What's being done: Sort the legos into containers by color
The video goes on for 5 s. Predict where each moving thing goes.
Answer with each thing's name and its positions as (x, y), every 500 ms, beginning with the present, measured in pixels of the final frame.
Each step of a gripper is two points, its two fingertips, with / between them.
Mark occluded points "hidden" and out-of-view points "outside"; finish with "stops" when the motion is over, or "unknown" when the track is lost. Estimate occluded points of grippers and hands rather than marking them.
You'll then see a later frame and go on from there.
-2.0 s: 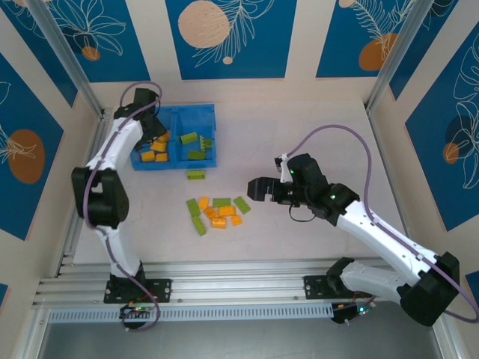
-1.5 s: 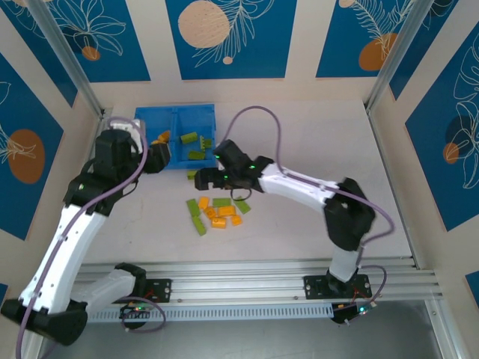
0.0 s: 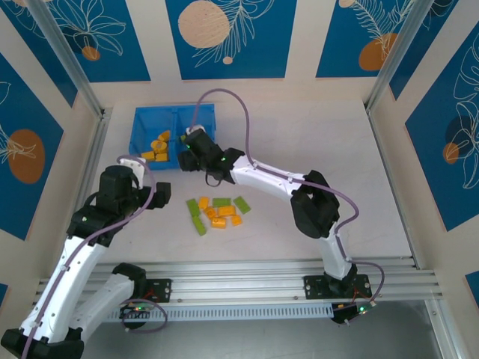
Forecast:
robot's left gripper: (134, 183)/(164, 185) (133, 183)/(163, 185) (133, 184)/(163, 186) (153, 192)/(179, 187) (176, 198)/(201, 194) (205, 214)/(226, 218) (213, 219)/(228, 221) (213, 224)/(226, 226) (219, 220)/(226, 222) (198, 168)/(206, 169) (146, 138)/(154, 136)
robot's right gripper: (186, 157)/(202, 152) (181, 137)/(195, 129) (181, 135)/(197, 124) (213, 156)/(231, 143) (233, 207)/(249, 205) (247, 199)/(265, 199) (249, 199)/(268, 200) (249, 200)/(268, 201) (249, 203)/(267, 204) (247, 200)/(264, 201) (252, 200)/(269, 201)

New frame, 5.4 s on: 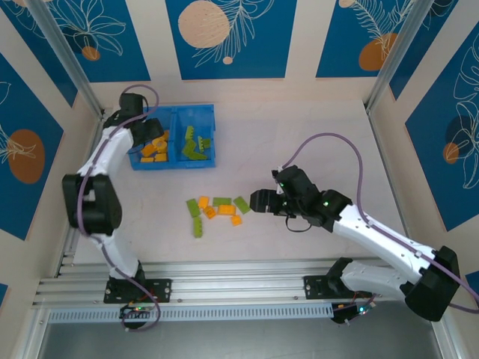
green lego brick: (189, 150) (189, 150) (189, 150) (189, 150) (189, 150) hidden (198, 144) stops
green lego brick: (198, 227) (198, 227) (200, 227) (199, 199) (190, 137) hidden (184, 147) stops
robot's left gripper: (143, 138)/(158, 131) (142, 157)/(167, 159) (144, 187)/(171, 192) (142, 185)/(170, 192) (139, 183)/(168, 190) (141, 183)/(169, 190) (151, 184)/(177, 184) (195, 203)/(218, 209) (204, 210)/(218, 217) (206, 213)/(215, 217) (209, 207)/(217, 211)
robot's right gripper: (253, 201)/(271, 202) (201, 212)/(219, 210) (191, 227)/(205, 225) (203, 213)/(207, 212) (188, 137)/(192, 136) (184, 142)/(191, 139) (196, 124)/(205, 121) (245, 186)/(258, 184) (250, 191)/(263, 189) stops

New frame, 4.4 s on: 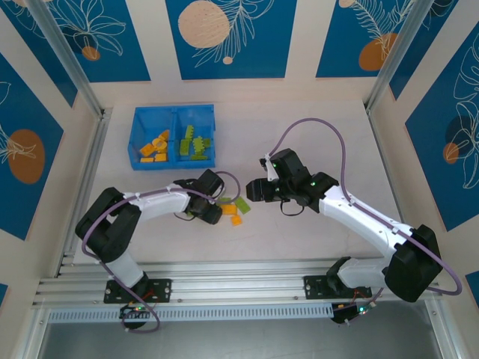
green lego brick: (242, 205) (242, 205) (242, 205) (242, 205) (242, 205) (242, 205) hidden (206, 159) (184, 132) hidden hidden
robot's left gripper: (206, 212)/(215, 218) (208, 211)/(216, 215) (168, 158)/(177, 159) (144, 131)/(153, 129) (144, 130)/(160, 124) (161, 172)/(186, 180) (163, 185)/(187, 197) (155, 180)/(181, 192) (128, 181)/(160, 186) (132, 181)/(163, 185) (169, 186)/(193, 188)
robot's right gripper: (249, 191)/(261, 190) (248, 194)/(260, 193) (249, 192)/(262, 191) (253, 189)/(266, 189) (249, 191)/(265, 191) (241, 206)/(256, 201) (245, 208)/(251, 204) (220, 176)/(226, 174) (183, 136)/(189, 134) (182, 142)/(193, 138) (211, 144)/(227, 134)

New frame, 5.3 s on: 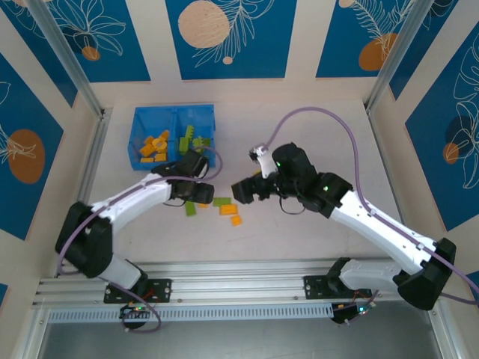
small orange lego brick: (203, 201) (203, 201) (203, 200) hidden hidden hidden (151, 131) stops
green lego brick: (190, 207) (190, 207) (190, 207) (190, 207) (190, 207) (190, 207) (190, 207) (190, 207) (191, 178) (192, 129) (192, 145)
robot's left gripper: (192, 193)/(208, 196) (198, 198)/(210, 201) (202, 197)/(209, 199) (160, 132)/(168, 132) (144, 115)/(152, 113) (152, 119)/(165, 116) (160, 169)/(177, 172) (135, 191)/(164, 197) (139, 190)/(167, 196) stops
robot's right gripper: (234, 186)/(254, 174) (244, 191)/(267, 182) (243, 191)/(265, 184) (244, 189)/(266, 183) (255, 191)/(277, 184) (249, 190)/(273, 185) (199, 205)/(221, 199) (182, 211)/(200, 203) (196, 203)/(203, 200) (191, 125)/(199, 123) (182, 140)/(193, 135)

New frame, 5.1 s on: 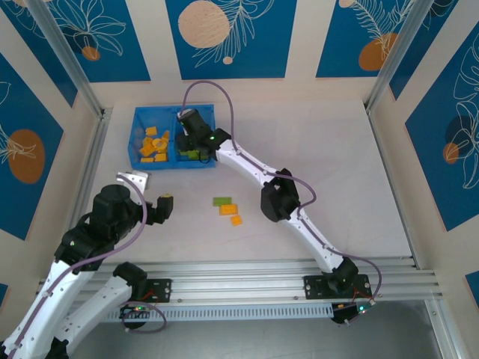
long orange lego brick: (228, 209) (228, 209) hidden (228, 209) hidden (213, 209) (213, 209) (213, 209) (211, 213) (195, 199) (165, 139)
robot's left gripper: (138, 188)/(168, 195) (170, 196)/(196, 196) (211, 204)/(237, 207) (218, 207)/(238, 207) (219, 211)/(233, 210) (189, 182)/(205, 180) (193, 197)/(216, 195) (202, 217)/(218, 200) (207, 220)/(215, 209) (196, 208)/(202, 203) (155, 134)/(161, 129)
robot's right gripper: (181, 139)/(193, 134) (196, 129)/(212, 122) (263, 174)/(290, 172) (266, 177)/(292, 177) (265, 178)/(290, 179) (263, 179)/(288, 180) (261, 179)/(286, 180) (262, 180)/(286, 181) (265, 181)/(289, 182) (248, 194)/(268, 191) (244, 197)/(264, 193)

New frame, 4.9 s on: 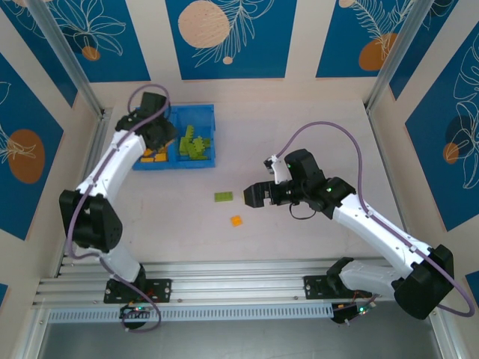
long orange lego brick: (166, 140) (159, 133) stops
green lego brick: (223, 197) (223, 197) (223, 197) (223, 197) hidden (213, 162) (200, 138) (188, 117) hidden (195, 135) (195, 135)
robot's left gripper: (163, 141)/(169, 136) (153, 132)/(161, 125) (156, 132)/(165, 125) (160, 179)/(177, 184) (160, 185)/(182, 194) (160, 182)/(185, 190) (154, 175)/(180, 179) (157, 185)/(181, 184) (161, 190)/(184, 187) (195, 205)/(221, 206) (226, 218)/(248, 217)
robot's right gripper: (244, 197)/(264, 193) (244, 197)/(264, 193) (237, 197)/(260, 192) (218, 199)/(233, 184) (220, 199)/(225, 192) (223, 194)/(227, 190) (191, 131)/(197, 129) (191, 127)/(198, 123) (184, 125)/(195, 117) (221, 117)/(243, 111) (272, 177)/(296, 179)

